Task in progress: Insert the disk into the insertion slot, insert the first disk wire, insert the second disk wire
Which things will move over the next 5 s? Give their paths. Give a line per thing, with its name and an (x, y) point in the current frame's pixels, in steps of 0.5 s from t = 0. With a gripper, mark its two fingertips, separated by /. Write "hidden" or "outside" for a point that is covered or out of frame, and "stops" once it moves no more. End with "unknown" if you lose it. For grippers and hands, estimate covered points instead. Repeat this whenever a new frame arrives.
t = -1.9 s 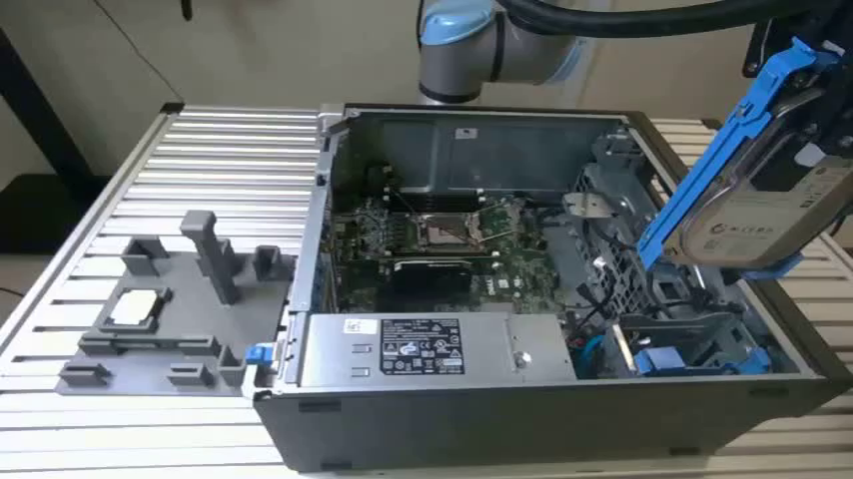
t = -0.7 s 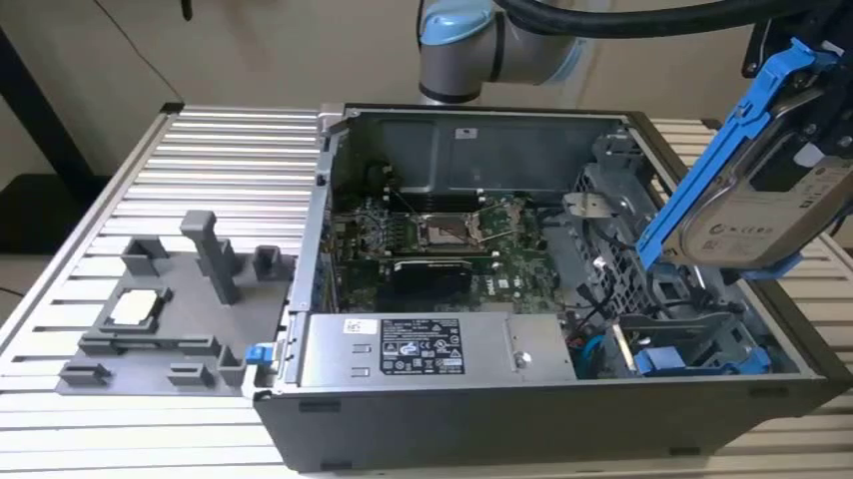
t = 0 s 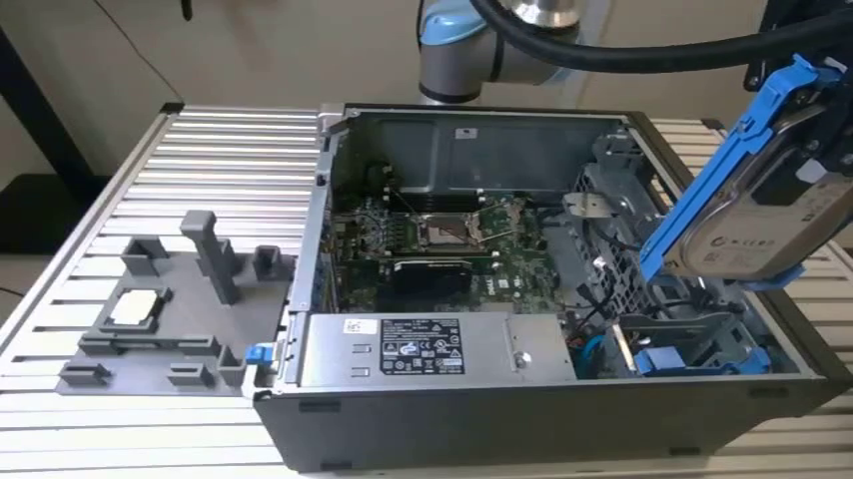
hard disk in blue caddy: (785, 188) (788, 202) (791, 216) (793, 224) (796, 229) (786, 237) (776, 244) (768, 251) (761, 256) (754, 262) (748, 267)
gripper: (747, 175)/(770, 199) (748, 189)/(771, 214) (750, 201)/(773, 227) (753, 209)/(776, 235) (755, 211)/(778, 236) (751, 215)/(774, 241) (743, 225)/(765, 251) (735, 235)/(756, 260) (729, 243)/(749, 268) (724, 247)/(743, 273) (720, 251)/(738, 276)

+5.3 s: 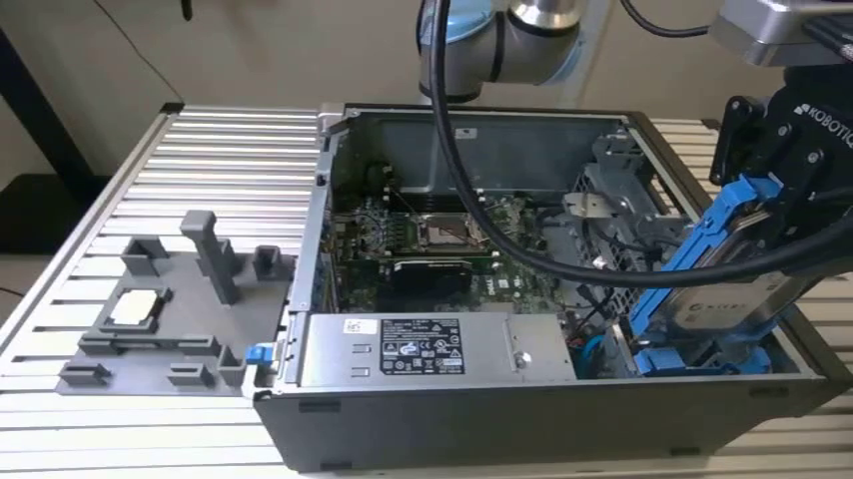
hard disk in blue caddy: (744, 270) (740, 274) (736, 277) (732, 281) (728, 285) (725, 287) (721, 291) (716, 298) (713, 306) (711, 309) (707, 314)
gripper: (717, 251)/(735, 276) (713, 253)/(731, 277) (710, 256)/(727, 280) (706, 259)/(722, 283) (704, 262)/(721, 286) (700, 264)/(716, 288) (695, 268)/(711, 292) (690, 275)/(705, 298) (685, 282)/(700, 305) stops

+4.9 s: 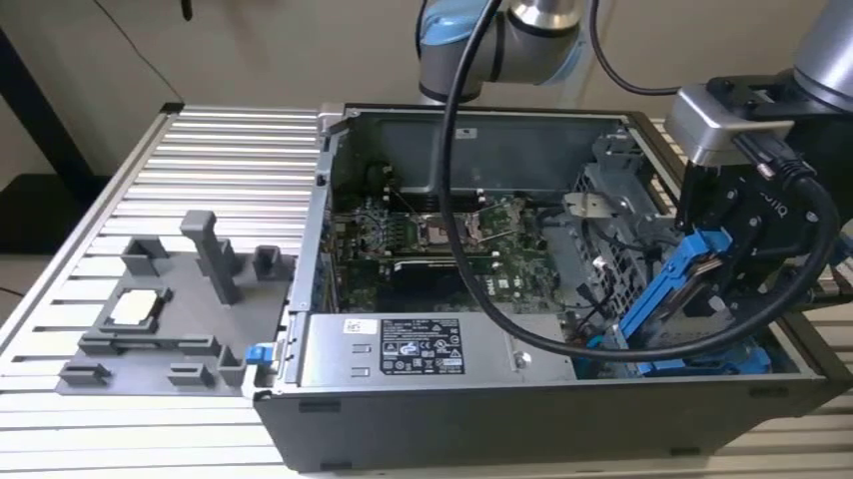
hard disk in blue caddy: (710, 310) (695, 332) (680, 353) (665, 375) stops
gripper: (682, 285)/(697, 309) (681, 281)/(700, 312) (685, 275)/(706, 307) (697, 261)/(719, 293) (698, 260)/(720, 291) (715, 257)/(738, 289) (731, 254)/(756, 285) (732, 255)/(759, 285) (726, 254)/(753, 283) stops

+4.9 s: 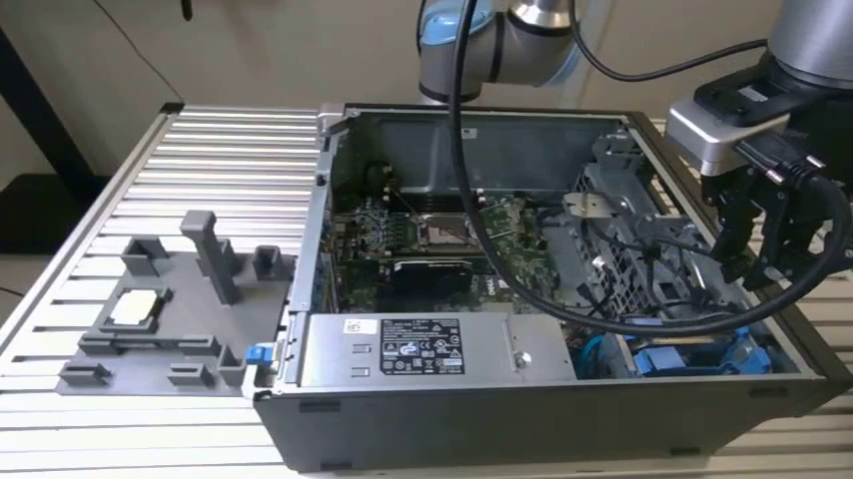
gripper: (726, 253)/(754, 280) (726, 253)/(755, 280) (731, 258)/(749, 275) (733, 260)/(746, 273) (735, 263)/(744, 271) (734, 264)/(743, 272) (723, 268)/(731, 277) (718, 270)/(727, 279) (726, 272)/(734, 280) (733, 274)/(741, 282) (733, 275)/(741, 284)

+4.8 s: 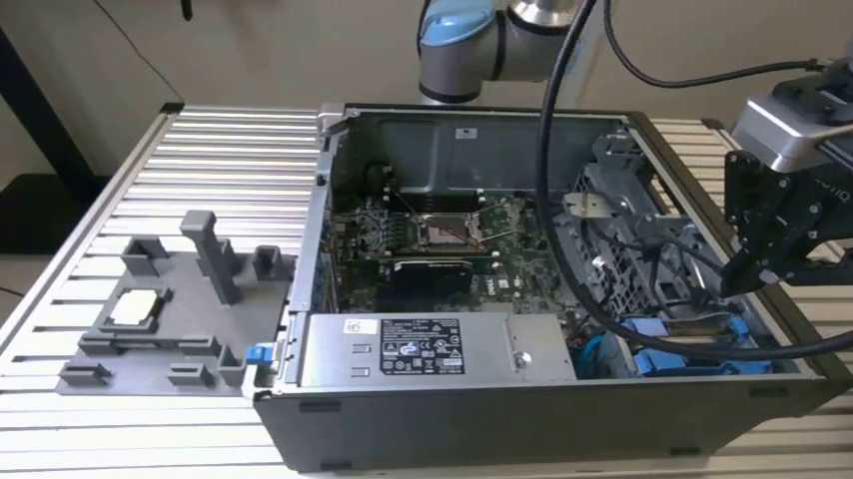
gripper: (734, 275)/(742, 283) (731, 276)/(739, 285) (728, 273)/(736, 282) (721, 277)/(729, 286) (719, 279)/(725, 288) (721, 279)/(728, 288) (719, 280)/(725, 289) (716, 278)/(722, 287) (714, 279)/(720, 289) (718, 286)/(725, 296) (720, 293)/(726, 302)

